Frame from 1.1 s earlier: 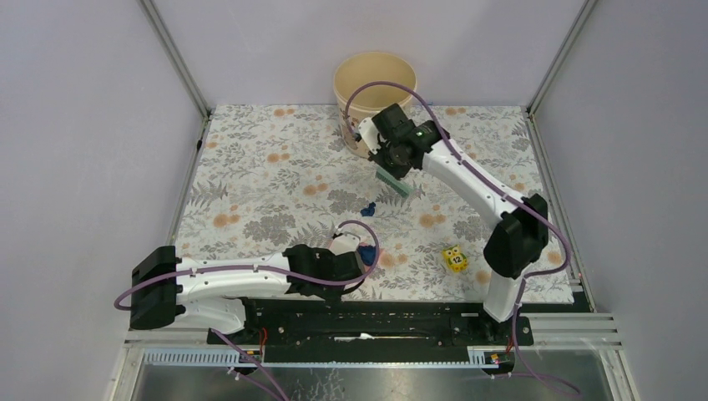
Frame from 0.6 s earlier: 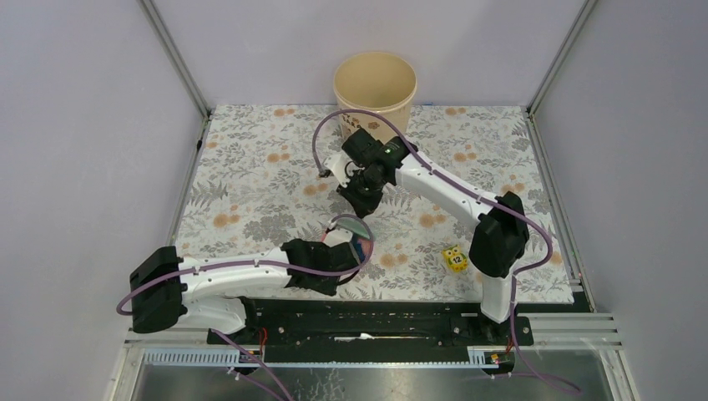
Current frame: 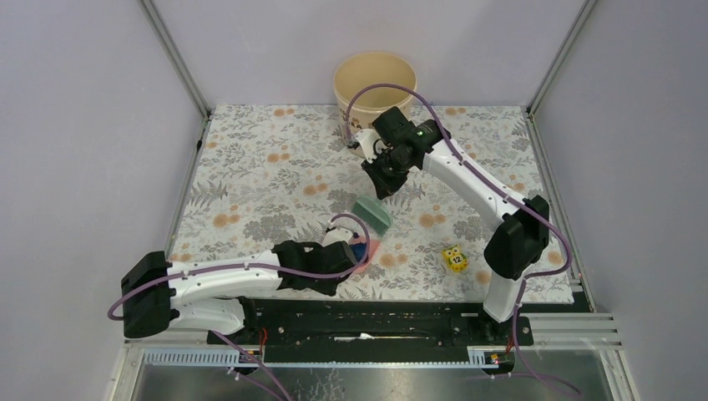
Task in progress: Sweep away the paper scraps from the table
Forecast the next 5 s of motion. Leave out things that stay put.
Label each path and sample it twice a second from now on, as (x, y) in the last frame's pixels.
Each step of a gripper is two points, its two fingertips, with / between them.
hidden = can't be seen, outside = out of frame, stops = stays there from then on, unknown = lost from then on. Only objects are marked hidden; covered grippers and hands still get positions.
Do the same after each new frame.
pink dustpan: (354, 250) (355, 250) (362, 246) (365, 244) (366, 244) (367, 243) (370, 228) (386, 184) (405, 138) (424, 101) (411, 78)
green hand brush: (374, 210) (393, 197) (386, 210) (380, 214) (377, 215) (387, 206) (418, 200) (429, 223) (418, 233) (414, 238) (414, 238)
small blue paper scrap: (358, 241) (358, 238) (368, 241) (372, 241) (373, 241) (374, 240) (377, 226) (389, 188) (405, 142) (422, 101) hidden
large blue paper scrap: (358, 250) (360, 248) (368, 249) (372, 249) (373, 249) (374, 247) (377, 233) (389, 195) (405, 149) (422, 109) hidden
robot's left gripper: (326, 283)/(334, 286) (326, 281)/(334, 285) (332, 282)/(340, 285) (336, 281)/(343, 285) (338, 280)/(347, 285) (340, 279)/(347, 283) (343, 264)/(351, 268) (354, 223)/(362, 226) (385, 180)/(393, 183) (402, 142)/(410, 144) (394, 90)/(396, 86)
robot's right gripper: (380, 196)/(381, 196) (405, 188)/(405, 187) (392, 197)/(392, 196) (379, 205)/(380, 204) (380, 204)/(381, 203) (384, 201)/(385, 200) (447, 179)/(448, 179) (451, 205)/(452, 205) (439, 219)/(440, 219) (436, 224)/(437, 224) (436, 224)/(437, 224)

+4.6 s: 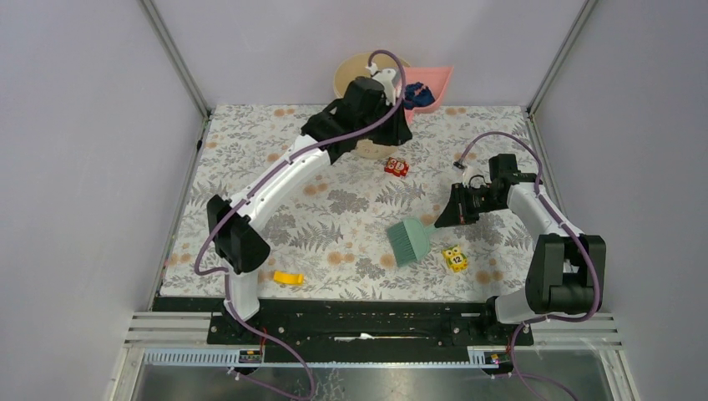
pink dustpan: (421, 91) (408, 75) (397, 62) (397, 61) (390, 78) (349, 145) (335, 196) (340, 217) (338, 222) stops
green hand brush: (414, 238) (414, 238) (414, 238) (414, 238) (414, 238) (414, 238) (414, 238) (415, 238) (418, 236) (432, 212) (441, 212)
robot's left gripper: (402, 134)/(410, 134) (391, 92)/(392, 86) (398, 98)/(396, 92) (398, 99)/(395, 93) (385, 128)/(386, 123) (335, 194)/(341, 193) (314, 235)/(322, 236) (318, 246)/(326, 247) (315, 242)/(333, 245) (284, 220)/(316, 222) (271, 218)/(304, 216)
robot's right gripper: (436, 224)/(437, 224) (436, 224)/(437, 224) (436, 224)/(437, 224) (436, 225)/(437, 225) (436, 225)/(437, 225) (437, 225)/(437, 225) (437, 225)/(438, 225) (438, 225)/(438, 225) (438, 225)/(438, 225) (462, 186)/(463, 185) (435, 215)/(439, 208)

